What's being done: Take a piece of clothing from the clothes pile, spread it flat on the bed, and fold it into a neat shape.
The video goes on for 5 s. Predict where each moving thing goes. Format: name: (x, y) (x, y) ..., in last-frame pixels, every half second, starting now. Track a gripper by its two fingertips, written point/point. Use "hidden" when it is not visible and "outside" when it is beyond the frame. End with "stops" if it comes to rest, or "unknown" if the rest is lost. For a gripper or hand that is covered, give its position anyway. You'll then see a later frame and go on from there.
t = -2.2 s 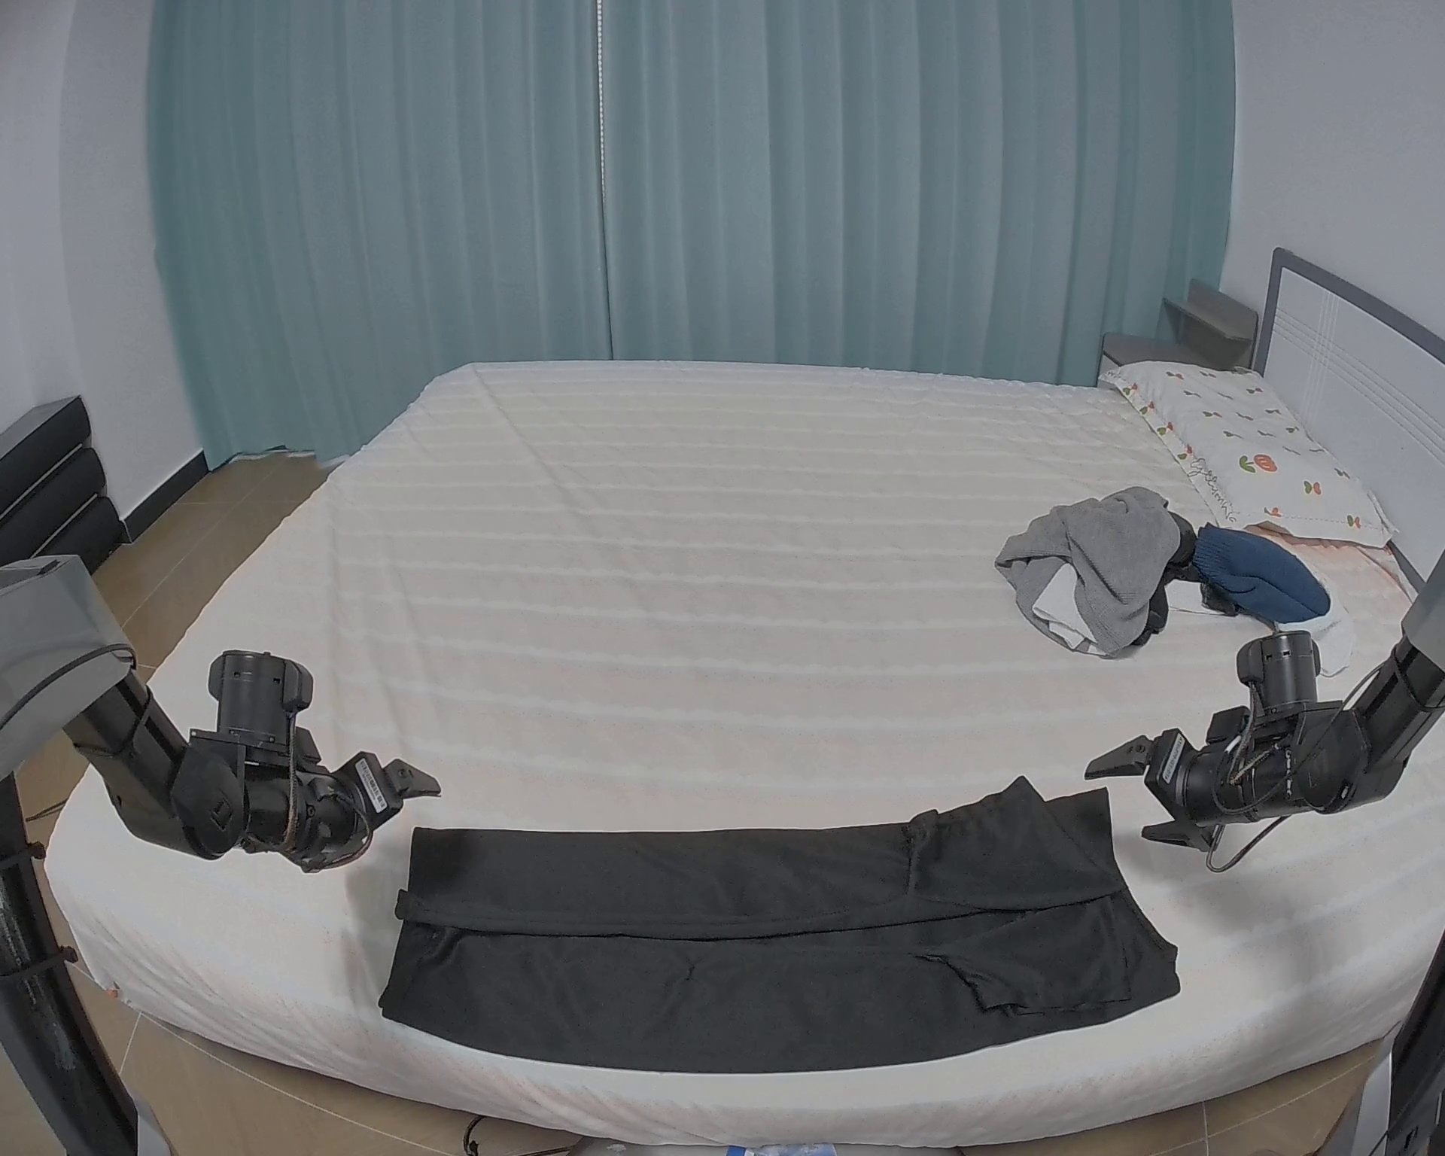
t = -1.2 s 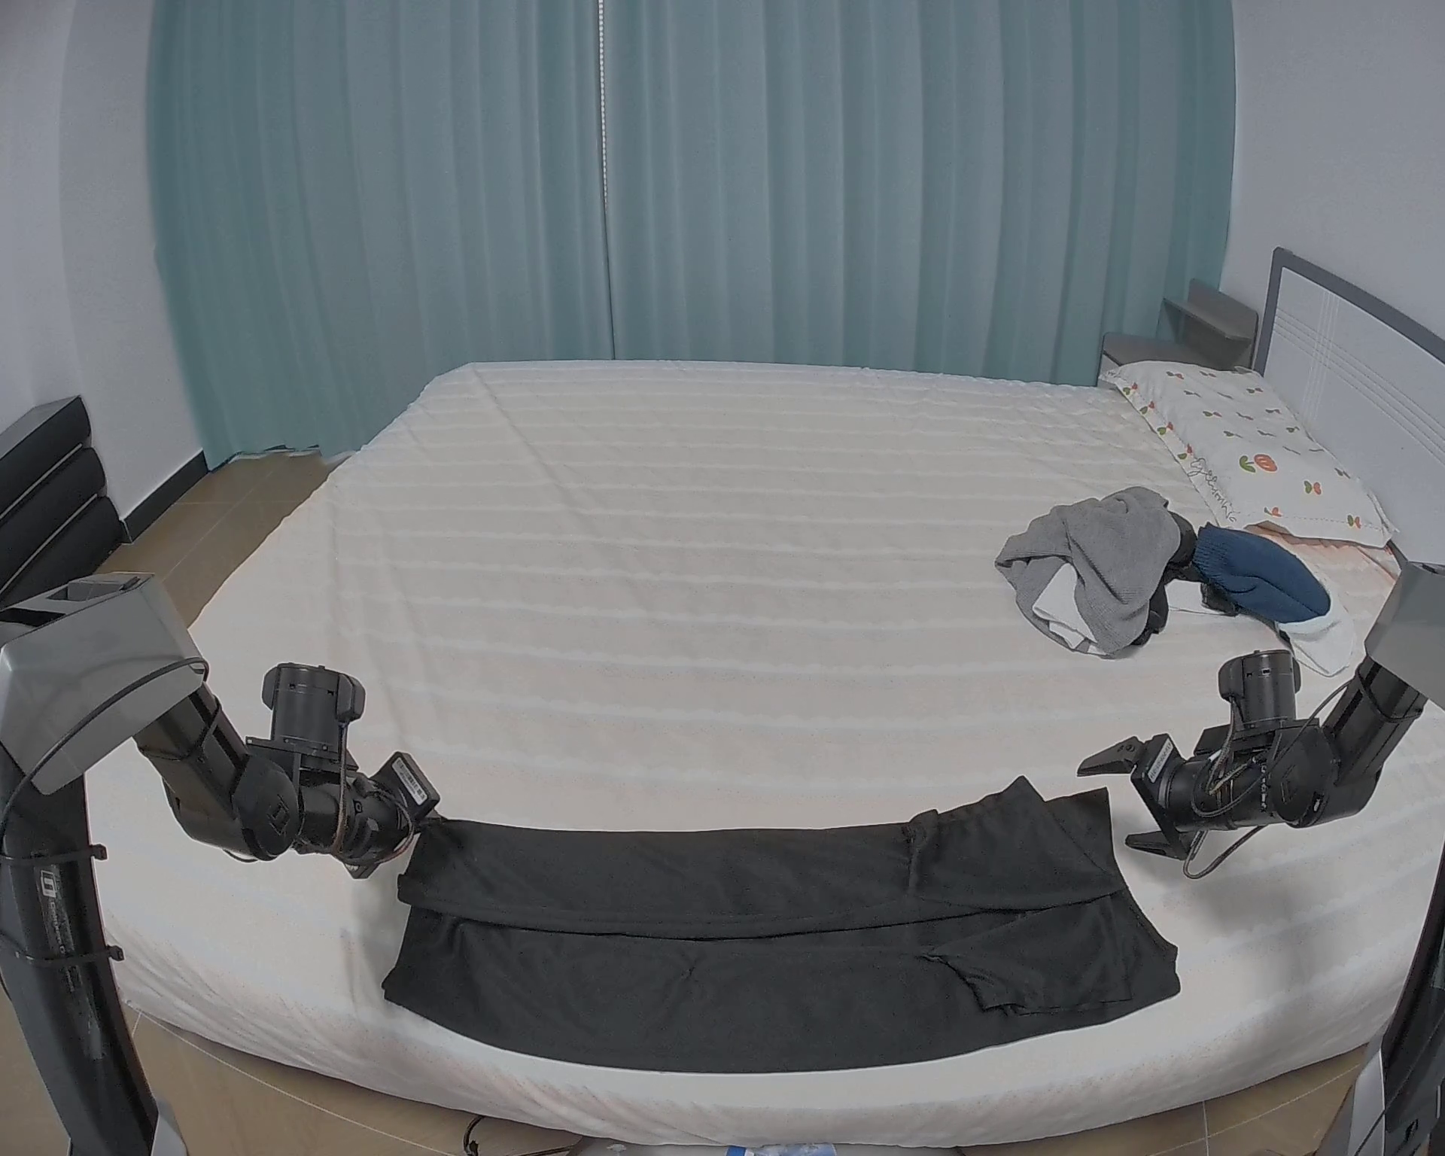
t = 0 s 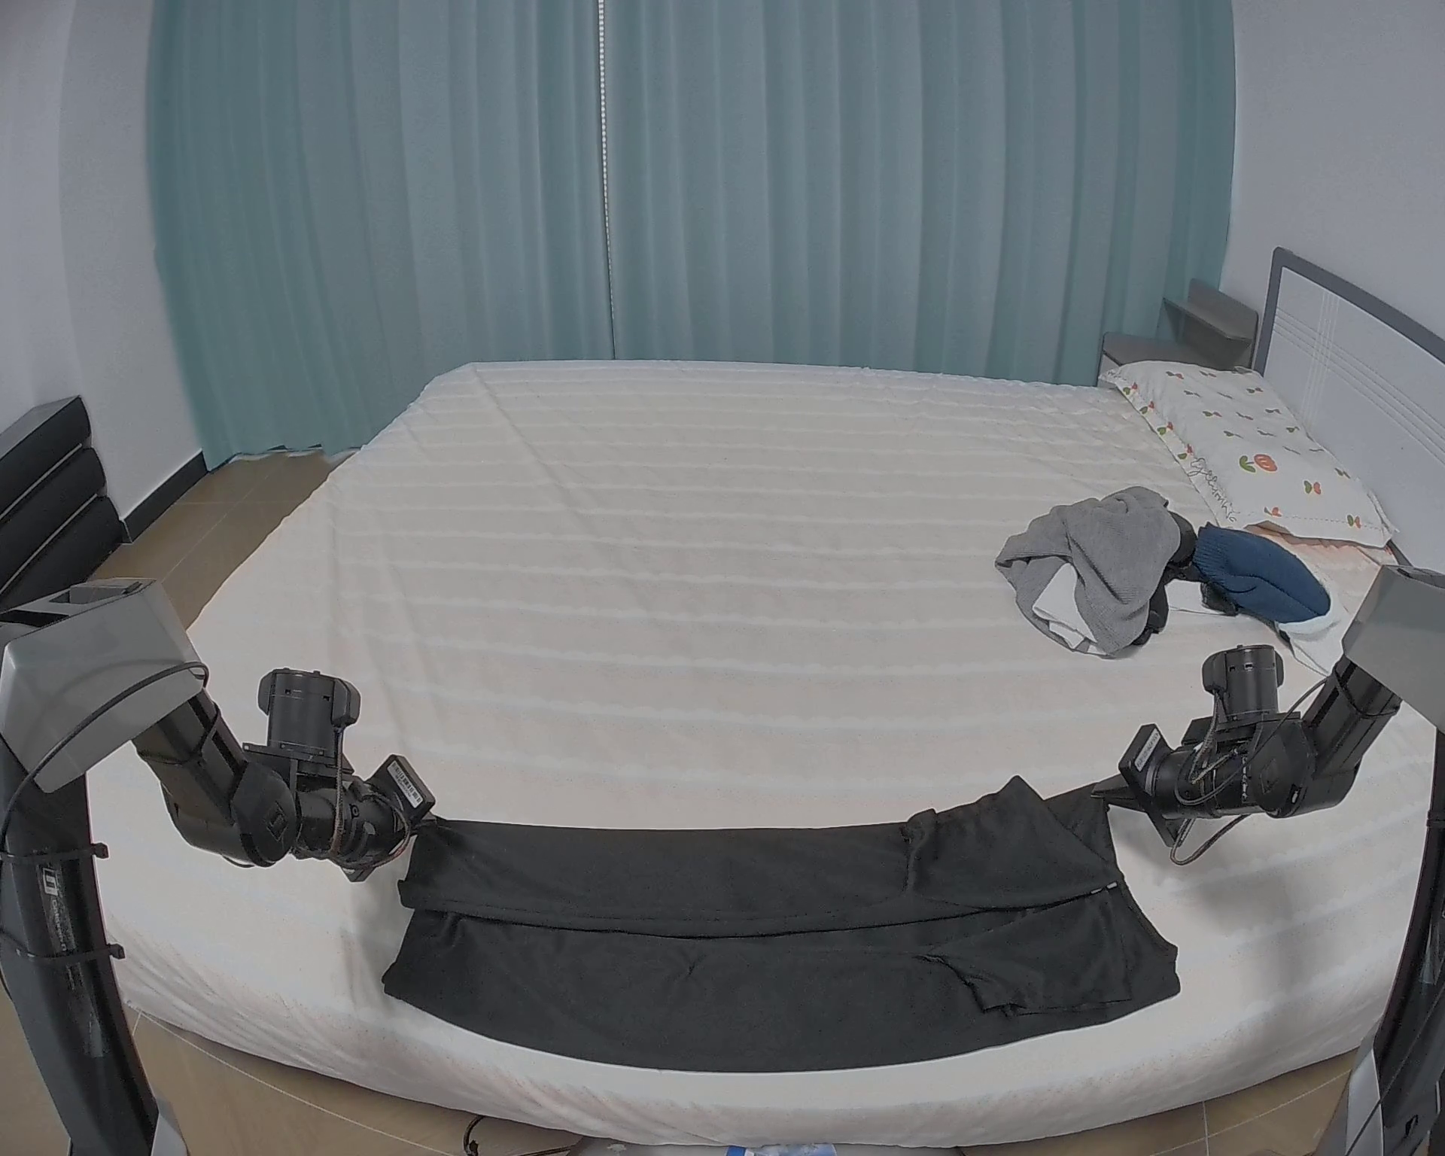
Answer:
black trousers: (781, 930) (781, 932) (781, 932) (781, 912) (781, 896) stops
robot's left gripper: (426, 824)/(430, 820) (398, 850)/(450, 794) (370, 873)/(430, 802) (371, 927)/(442, 871) (379, 943)/(453, 891) (411, 940)/(417, 937) (401, 953)/(406, 951) (348, 947)/(430, 905) (389, 908)/(462, 849) (417, 897)/(490, 840) (444, 900)/(461, 889)
robot's right gripper: (1102, 780)/(1104, 784) (1084, 752)/(1125, 817) (1103, 764)/(1142, 840) stops

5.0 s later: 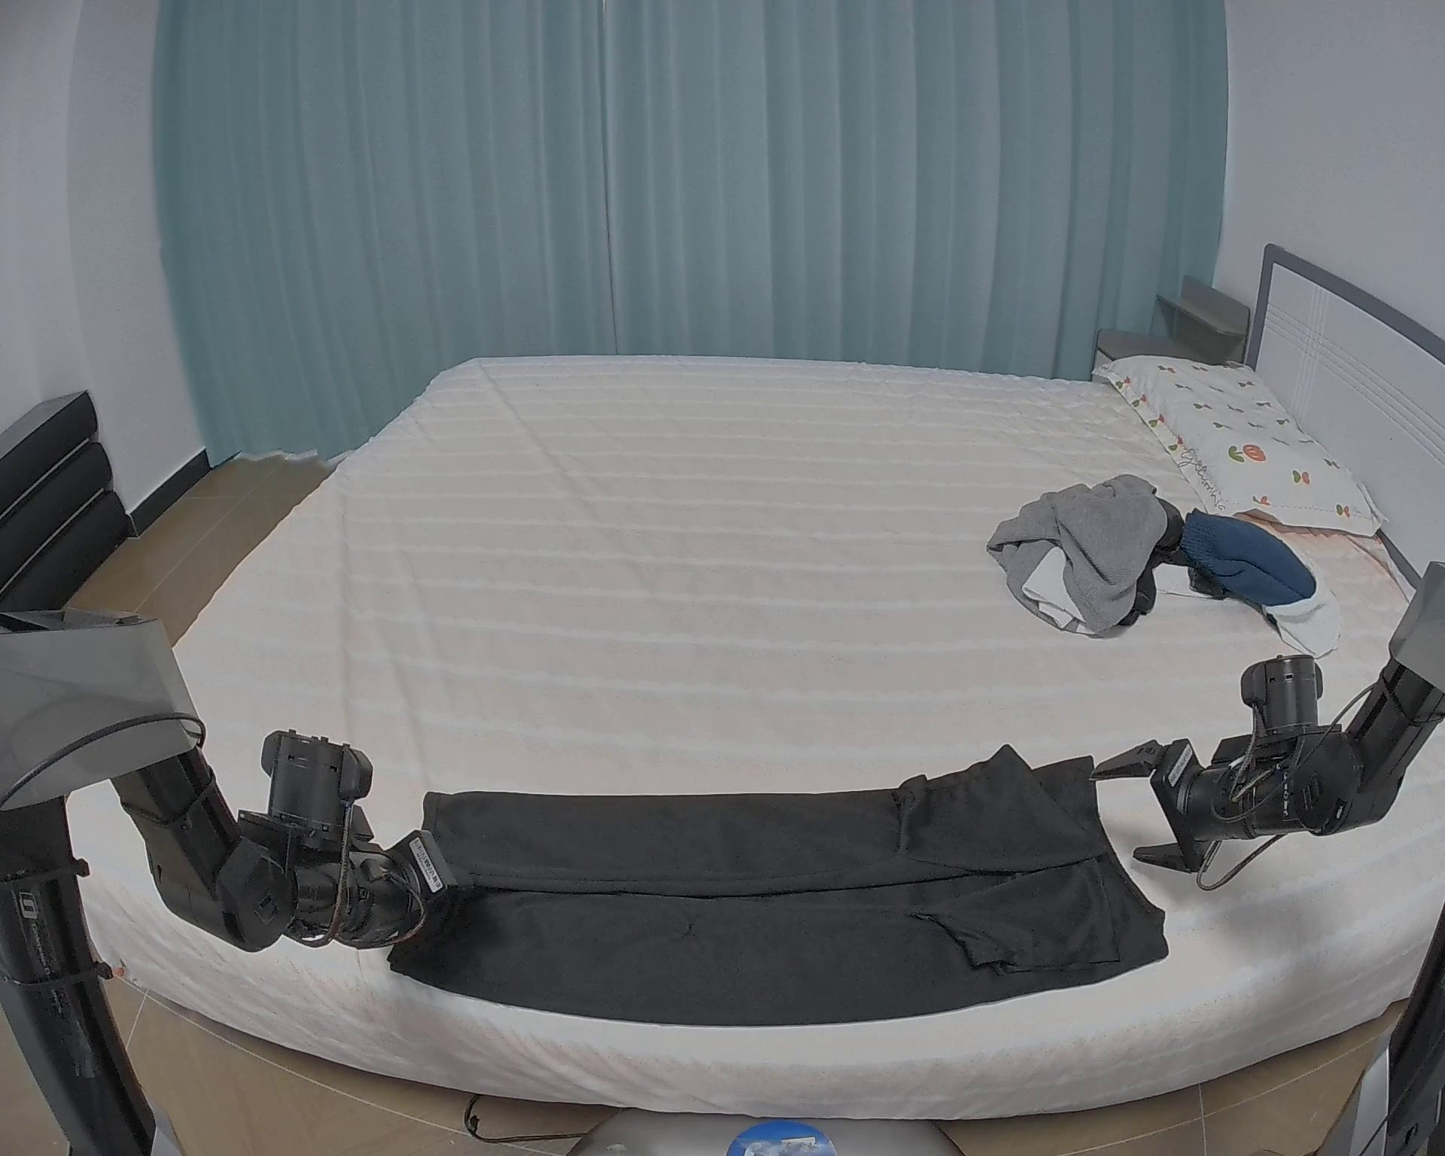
robot's left gripper: (444, 900)/(461, 889) (426, 901)/(430, 898) (424, 896)/(428, 893) (425, 898)/(430, 895) (426, 899)/(430, 896) (427, 900)/(431, 897) (421, 906)/(439, 894) (374, 910)/(443, 855) (355, 887)/(421, 828) (392, 871)/(461, 818) (413, 866)/(491, 834)
robot's right gripper: (1101, 766)/(1140, 842) (1103, 763)/(1142, 840) (1095, 781)/(1140, 850) (1064, 820)/(1118, 874) (1061, 839)/(1103, 875) (1088, 853)/(1091, 855) (1092, 848)/(1095, 850) (1082, 806)/(1129, 863) (1097, 775)/(1139, 841) stops

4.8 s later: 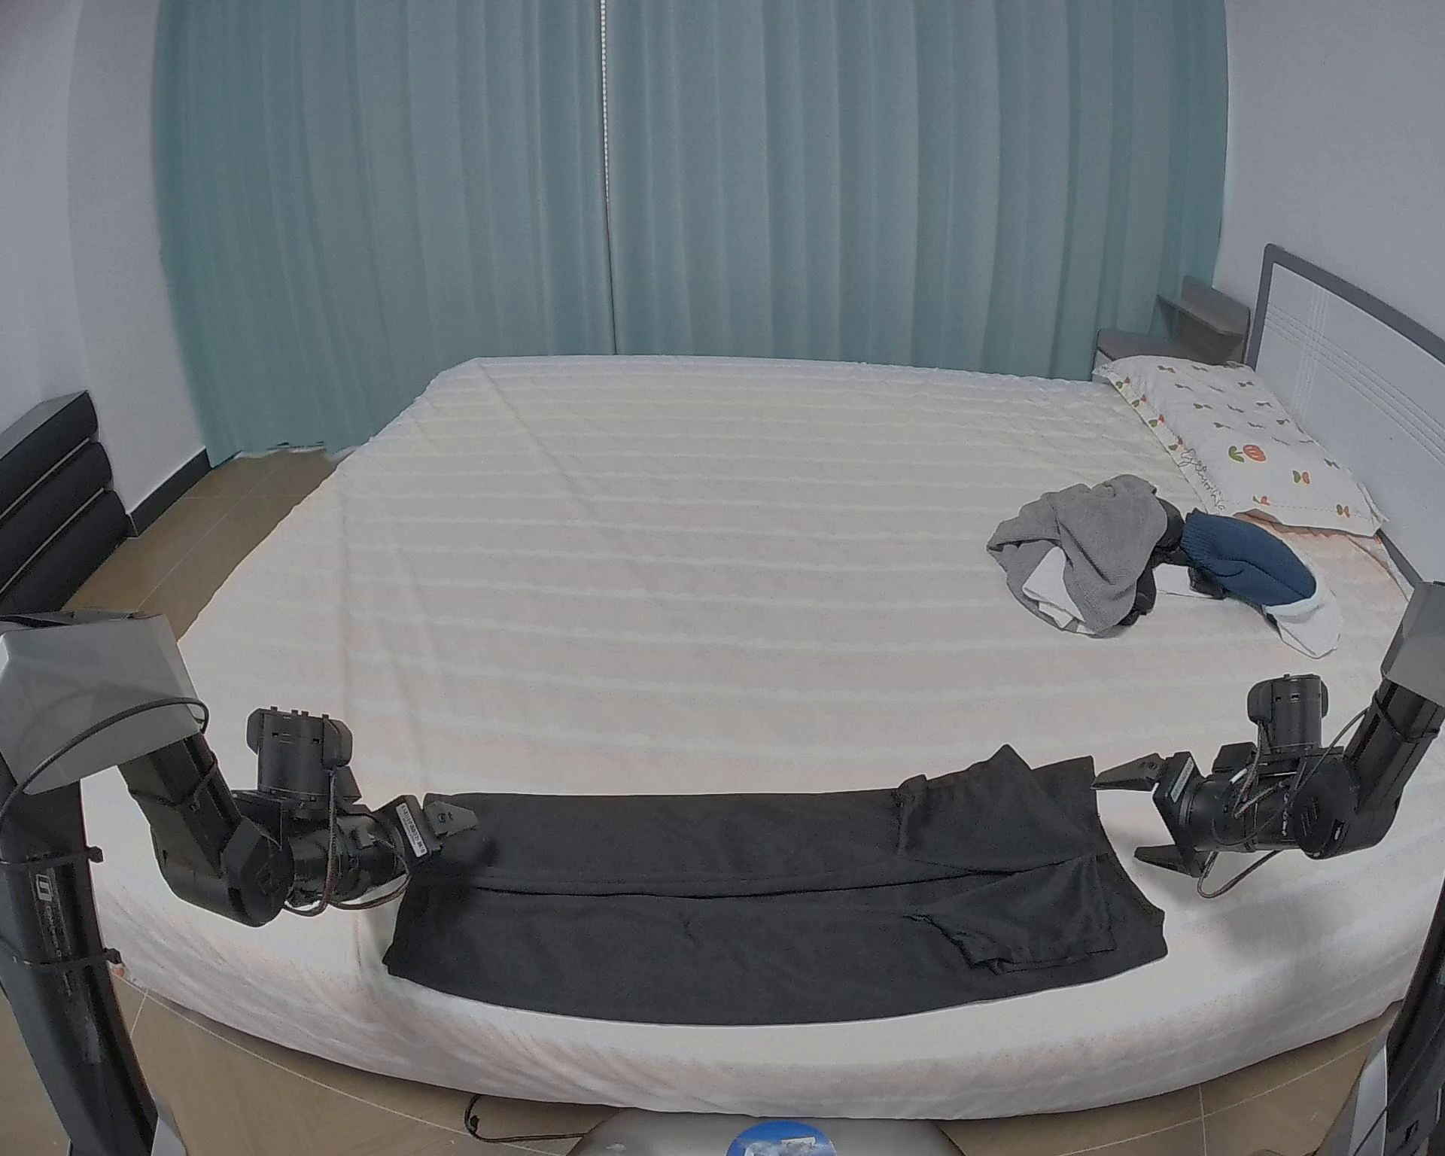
black trousers: (779, 896) (779, 896) (779, 896) (778, 890) (777, 869) (771, 865) (744, 866) (696, 869) (651, 872) (622, 877) (593, 882)
robot's left gripper: (402, 862)/(477, 823) (415, 872)/(495, 846) (443, 859)/(450, 856) (441, 854)/(449, 851) (443, 839)/(451, 835) (463, 818)/(470, 814) (476, 800)/(484, 796) (517, 802)/(525, 797) (589, 778)/(597, 772) (663, 787)/(672, 780) (634, 813)/(726, 740)

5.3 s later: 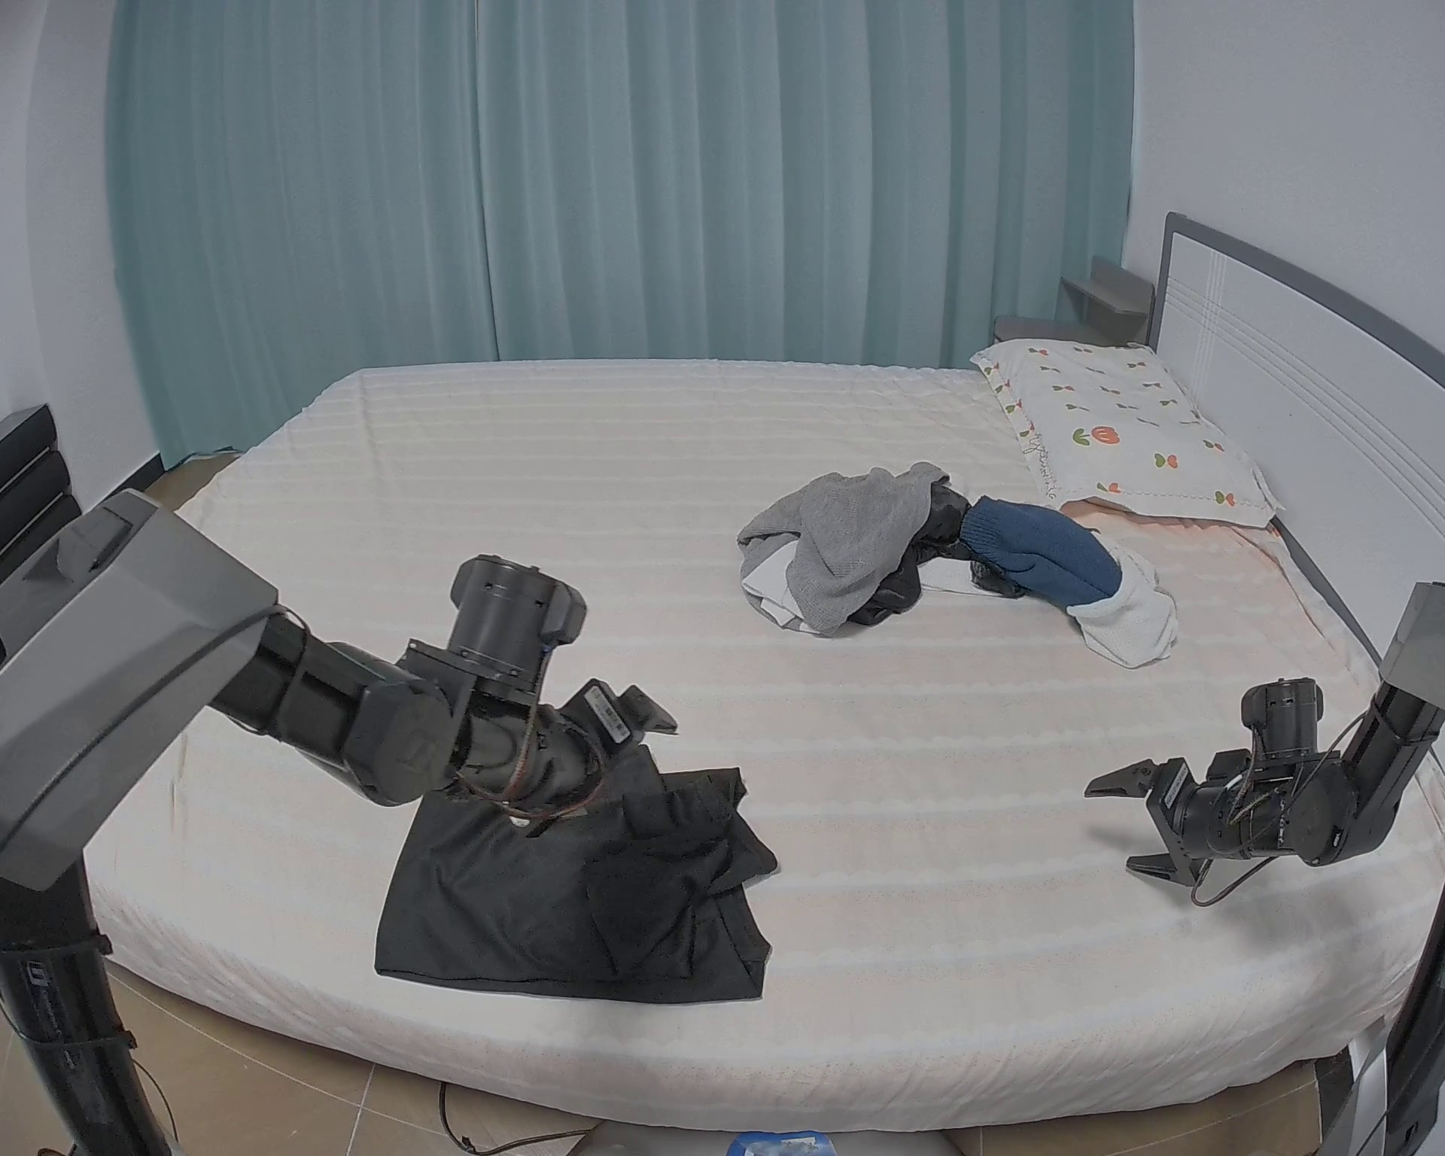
black trousers: (576, 885) (580, 883) (675, 883) (776, 884) (876, 885) stops
robot's left gripper: (572, 812)/(657, 731) (492, 827)/(544, 728) (461, 843)/(508, 749) stops
robot's right gripper: (1089, 783)/(1129, 852) (1065, 787)/(1116, 852) (977, 798)/(1054, 848) (894, 796)/(993, 822) (880, 826)/(987, 827) (948, 868)/(1054, 857) (1045, 915)/(1144, 904) (1101, 906)/(1192, 901) (1029, 868)/(1116, 891) (1021, 894)/(1048, 905) (1053, 901)/(1057, 903)

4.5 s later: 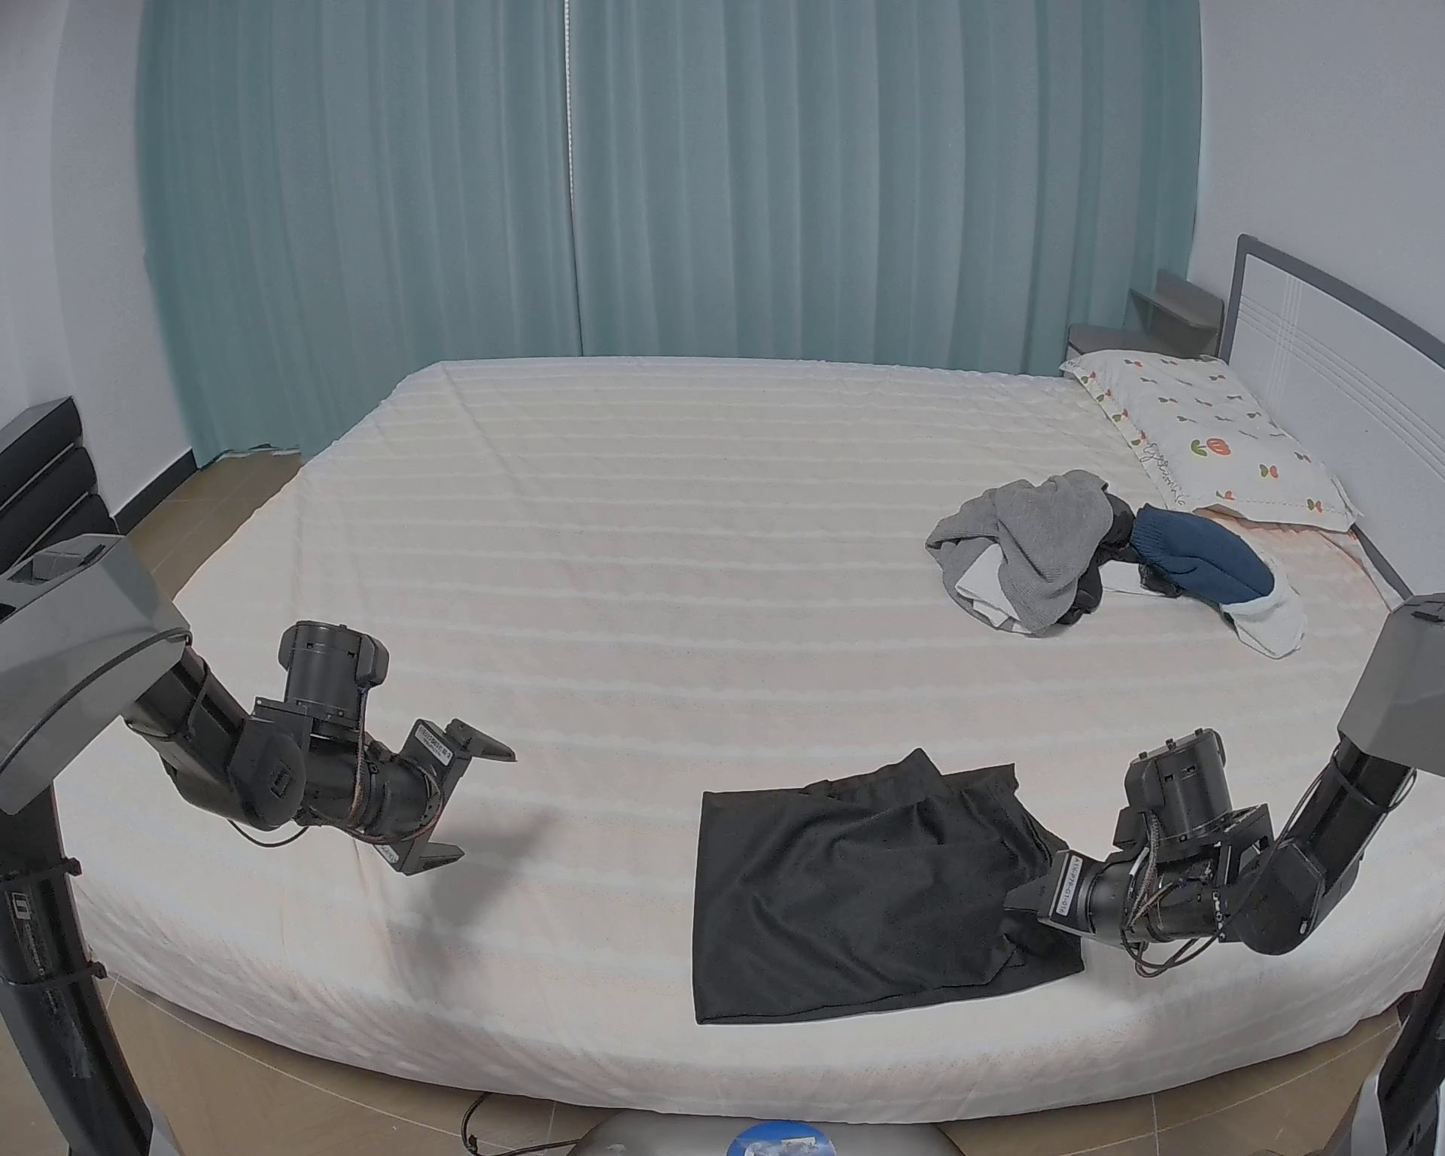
black trousers: (881, 892) (881, 892) (883, 892) (883, 892) (883, 898) (887, 919) (887, 923) (887, 923) (890, 923) (891, 919) (890, 906)
robot's right gripper: (1021, 894)/(1048, 905) (1053, 901)/(1057, 903) (1098, 915)/(1102, 916) (1068, 882)/(1145, 903) (1021, 754)/(1085, 806) (984, 765)/(1046, 817) (974, 779)/(1026, 821) (1026, 798)/(1030, 801) (1052, 791)/(1055, 795) (1061, 791)/(1066, 796) (1037, 758)/(1089, 819)

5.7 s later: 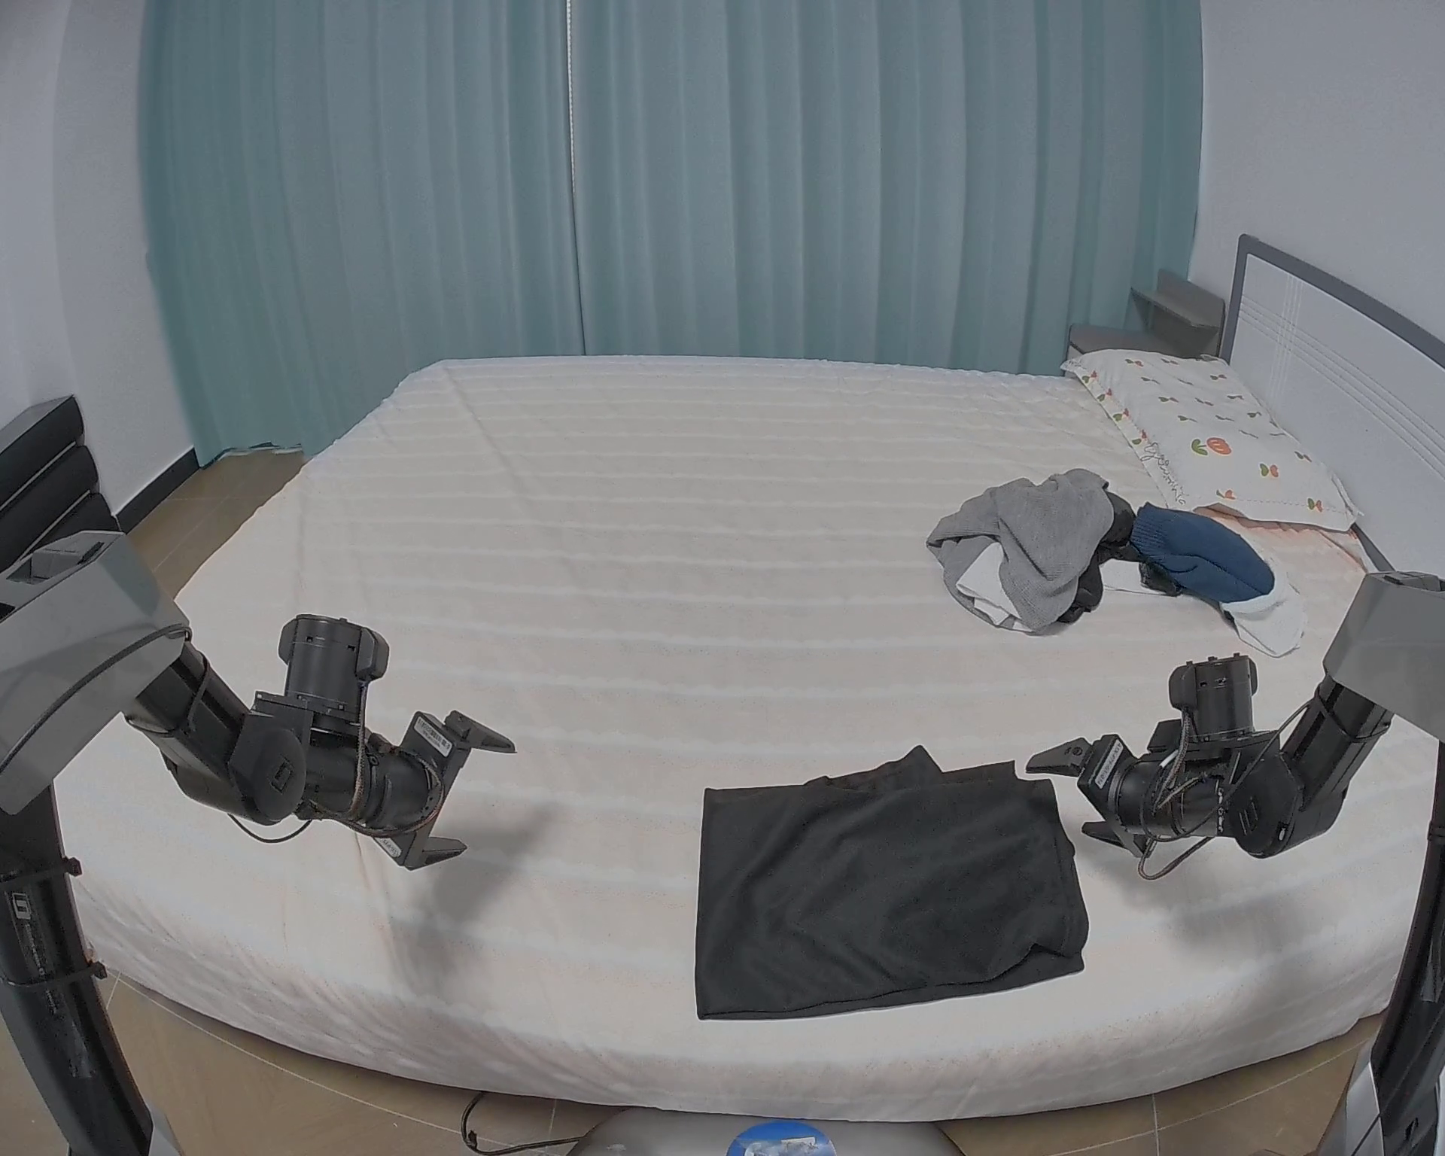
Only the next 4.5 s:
black trousers: (887, 890) (826, 891) (771, 896) (721, 904) stops
robot's left gripper: (465, 843)/(510, 748) (487, 843)/(534, 748) (506, 856)/(574, 777) (511, 824)/(585, 764) (540, 809)/(544, 805) (526, 810)/(531, 806) (526, 810)/(531, 807) (526, 811)/(531, 807) (525, 811)/(530, 807) (492, 837)/(562, 774)
robot's right gripper: (1034, 756)/(1087, 817) (1026, 760)/(1080, 821) (998, 761)/(1055, 821) (955, 758)/(1016, 815) (911, 752)/(974, 805) (861, 757)/(930, 802) (885, 792)/(889, 794) (893, 744)/(897, 747) (882, 744)/(886, 746) (865, 742)/(938, 784)

